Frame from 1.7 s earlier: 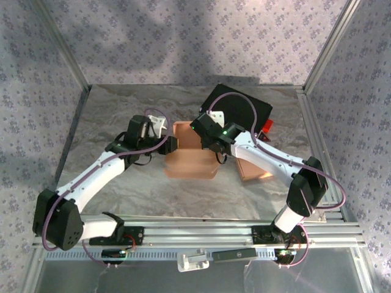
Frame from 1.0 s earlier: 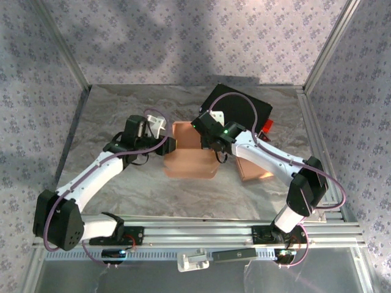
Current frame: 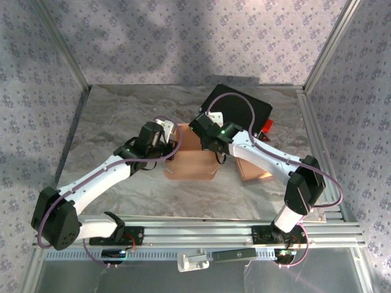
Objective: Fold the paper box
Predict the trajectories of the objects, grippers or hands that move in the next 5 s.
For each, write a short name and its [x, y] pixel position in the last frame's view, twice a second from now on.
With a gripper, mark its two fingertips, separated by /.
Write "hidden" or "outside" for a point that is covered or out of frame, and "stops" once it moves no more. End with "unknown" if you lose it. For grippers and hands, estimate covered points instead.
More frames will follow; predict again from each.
robot's left gripper: [176, 144]/[176, 144] [174, 145]/[174, 145] [173, 137]/[184, 139] [168, 147]/[173, 147] [170, 148]/[173, 148] [172, 144]/[172, 144] [173, 147]/[174, 147] [166, 132]/[176, 134] [171, 139]/[172, 139] [167, 138]/[176, 139] [157, 133]/[168, 131]

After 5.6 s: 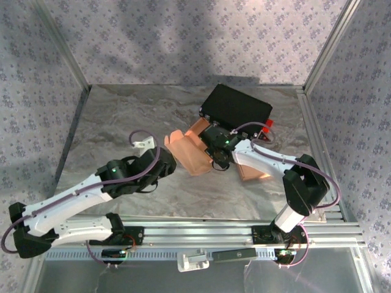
orange paper box with lid flaps: [194, 147] [195, 148] [195, 148] [197, 151] [194, 154] [187, 160] [185, 166] [190, 162] [191, 160] [190, 158] [190, 155]
robot's left gripper: [165, 163]/[172, 160] [172, 160]/[178, 157] [173, 158]/[177, 156] [178, 156]/[178, 156] [177, 151]/[177, 151] [173, 143]/[173, 143] [179, 148]/[179, 148] [189, 140]/[189, 141] [192, 132]/[196, 144] [162, 120]/[184, 135] [144, 155]/[165, 159]
robot's right gripper: [217, 154]/[218, 155] [216, 157]/[217, 158] [215, 158]/[215, 159] [216, 162]/[216, 163] [210, 155]/[217, 168] [217, 138]/[228, 146] [224, 154]/[234, 157] [223, 155]/[234, 158] [228, 155]/[239, 157] [227, 145]/[240, 146] [218, 146]/[231, 141]

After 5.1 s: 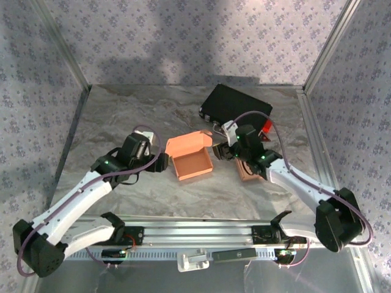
orange paper box with lid flaps: [190, 155] [190, 155] [190, 155] [190, 155] [191, 154] [191, 155] [192, 157] [194, 159] stops
robot's left gripper: [144, 156]/[165, 158] [154, 155]/[167, 156] [161, 153]/[169, 152] [168, 153]/[172, 153] [169, 150]/[171, 150] [173, 148]/[174, 148] [174, 151]/[175, 151] [177, 157]/[178, 157] stops
robot's right gripper: [215, 146]/[228, 140] [209, 144]/[219, 138] [206, 145]/[213, 140] [205, 148]/[212, 143] [202, 150]/[209, 146] [201, 151]/[209, 148] [202, 152]/[210, 150] [205, 157]/[213, 154] [205, 157]/[214, 154] [211, 152]/[226, 147] [221, 134]/[231, 144]

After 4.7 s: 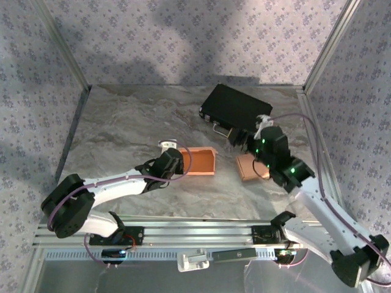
robot's left gripper: [178, 158]/[178, 158] [178, 158]/[178, 158] [178, 157]/[179, 157] [179, 155]/[179, 155] [180, 156]/[181, 156] [179, 162]/[185, 161] [176, 162]/[190, 159] [160, 153]/[170, 147] [173, 153]/[179, 149] [176, 157]/[181, 153] [177, 160]/[180, 157]
robot's right gripper: [230, 133]/[244, 136] [218, 139]/[226, 149] [213, 141]/[219, 150] [210, 145]/[214, 152] [209, 147]/[213, 153] [210, 151]/[213, 156] [209, 152]/[212, 156] [209, 153]/[212, 157] stops

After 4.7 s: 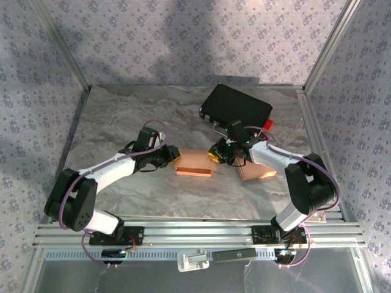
orange paper box with lid flaps: [194, 162] [195, 163] [197, 164] [198, 165] [198, 166] [198, 166] [198, 166] [196, 164] [196, 163] [198, 157] [203, 159]
robot's left gripper: [177, 158]/[180, 155] [177, 161]/[181, 159] [175, 164]/[180, 161] [175, 168]/[181, 165] [177, 168]/[181, 165] [178, 168]/[181, 166] [179, 167]/[182, 165] [177, 166]/[179, 165] [174, 167]/[179, 164] [175, 150]/[188, 156] [187, 163]/[195, 180]
robot's right gripper: [209, 154]/[212, 157] [211, 156]/[213, 158] [215, 156]/[221, 160] [211, 163]/[219, 167] [213, 165]/[219, 168] [213, 166]/[218, 168] [215, 159]/[225, 164] [209, 161]/[219, 167] [200, 162]/[207, 167] [201, 157]/[206, 164] [207, 157]/[211, 165]

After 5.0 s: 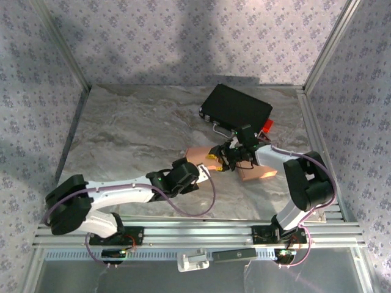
orange paper box with lid flaps: [203, 159] [204, 160] [206, 162] [206, 165] [207, 166] [207, 169] [207, 169] [206, 170] [200, 167] [200, 165] [197, 160]
closed orange paper box: [255, 165] [257, 166] [258, 166] [259, 166] [259, 166] [259, 166] [259, 166] [259, 166] [260, 165] stops
robot's left gripper: [187, 163]/[194, 179] [195, 157]/[200, 172] [198, 162]/[200, 173] [196, 166]/[198, 176] [183, 154]/[192, 165] [179, 163]/[190, 166] [185, 165]/[194, 166] [188, 166]/[191, 166] [182, 165]/[184, 165] [181, 164]/[184, 163] [161, 141]/[178, 152]
robot's right gripper: [207, 158]/[212, 165] [211, 160]/[214, 167] [212, 159]/[218, 171] [227, 149]/[233, 161] [225, 160]/[232, 170] [222, 170]/[228, 175] [222, 168]/[229, 175] [219, 164]/[228, 173] [210, 165]/[219, 173] [204, 163]/[209, 170] [204, 159]/[207, 166]

